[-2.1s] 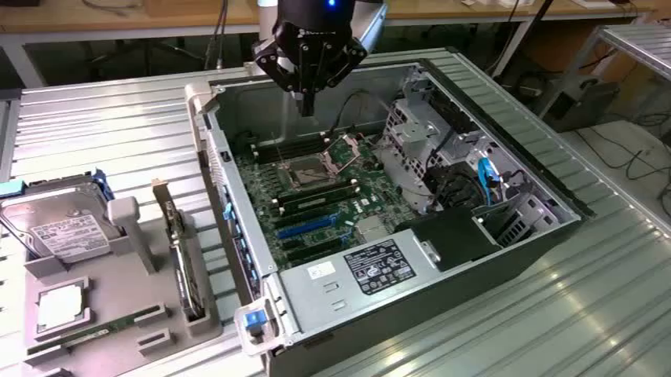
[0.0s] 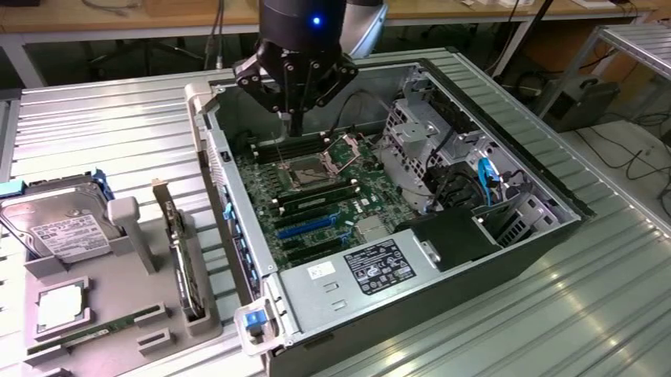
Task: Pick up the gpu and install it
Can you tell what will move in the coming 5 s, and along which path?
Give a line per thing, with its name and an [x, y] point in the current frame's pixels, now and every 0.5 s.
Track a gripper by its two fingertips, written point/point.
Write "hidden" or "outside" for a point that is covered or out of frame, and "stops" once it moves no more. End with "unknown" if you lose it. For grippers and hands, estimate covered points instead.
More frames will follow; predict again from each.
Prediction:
gripper: [356, 127]/[355, 127] [340, 135]/[339, 135] [325, 142]/[325, 142] [313, 153]/[313, 153] [303, 161]/[303, 161] [280, 170]/[279, 170] [253, 179]/[252, 179] [231, 187]/[231, 187] stops

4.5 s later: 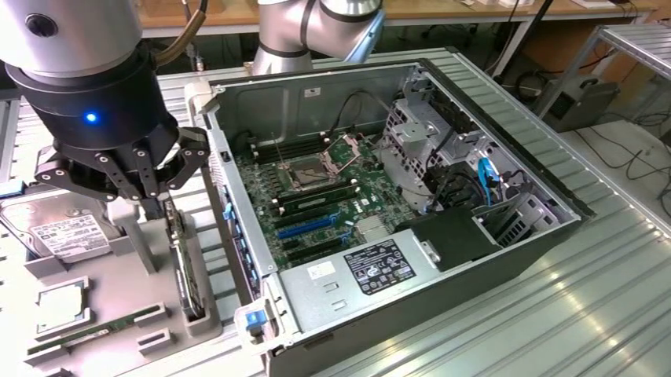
gripper: [229, 189]/[228, 189] [229, 189]/[228, 189] [236, 188]/[222, 190] [241, 191]/[217, 194] [242, 198]/[219, 201] [243, 204]/[220, 206] [243, 211]/[221, 214] [242, 218]/[220, 221] [242, 223]/[220, 226] [243, 228]/[222, 231] [245, 230]/[224, 233]

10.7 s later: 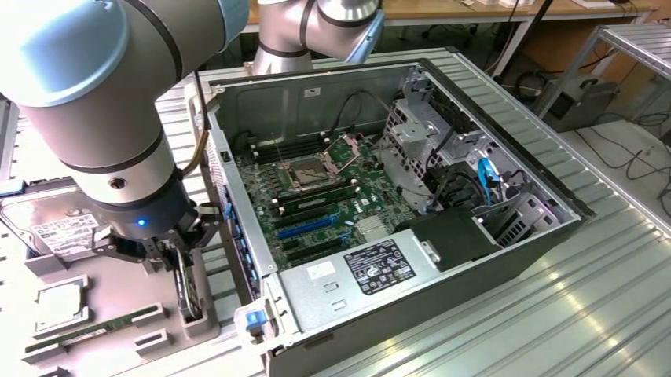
graphics card with fan: [181, 265] [181, 265] [181, 265] [181, 265] [181, 263] [180, 259] [177, 250] [170, 235] [163, 219] [165, 203] [167, 187]
gripper: [245, 243]/[232, 245] [245, 243]/[232, 245] [244, 243]/[232, 245] [244, 242]/[232, 244] [244, 240]/[232, 242] [244, 238]/[232, 240] [243, 227]/[230, 229] [240, 206]/[227, 209] [239, 189]/[224, 192] [238, 175]/[223, 178] [243, 160]/[228, 162]

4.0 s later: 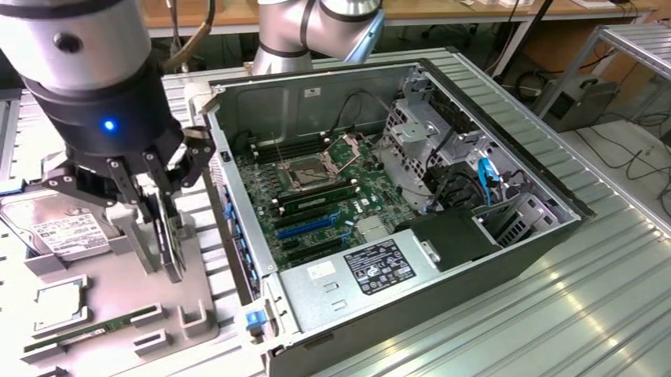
graphics card with fan: [163, 219] [165, 203] [167, 187] [174, 171] [198, 154] [224, 147] [252, 145] [280, 145] [303, 142] [323, 138] [343, 133]
gripper: [239, 189]/[224, 192] [238, 175]/[223, 178] [243, 160]/[228, 162] [254, 142]/[238, 144] [271, 126]/[255, 127] [295, 117]/[279, 118] [315, 115]/[300, 116] [340, 119]/[326, 120] [362, 121]/[349, 122] [379, 122]/[367, 122] [396, 122]/[384, 123]

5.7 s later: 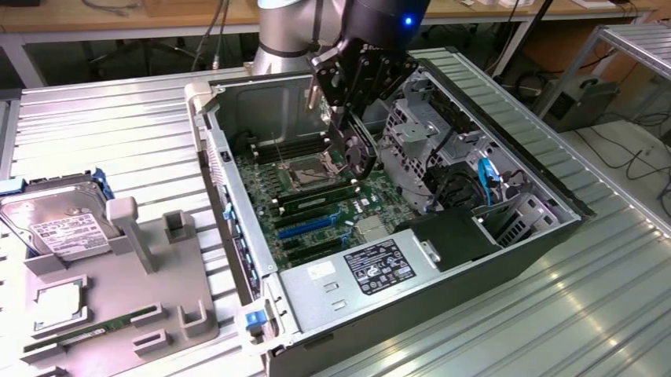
graphics card with fan: [350, 133] [350, 133] [350, 133] [350, 133] [348, 132] [345, 131] [343, 131] [341, 131] stops

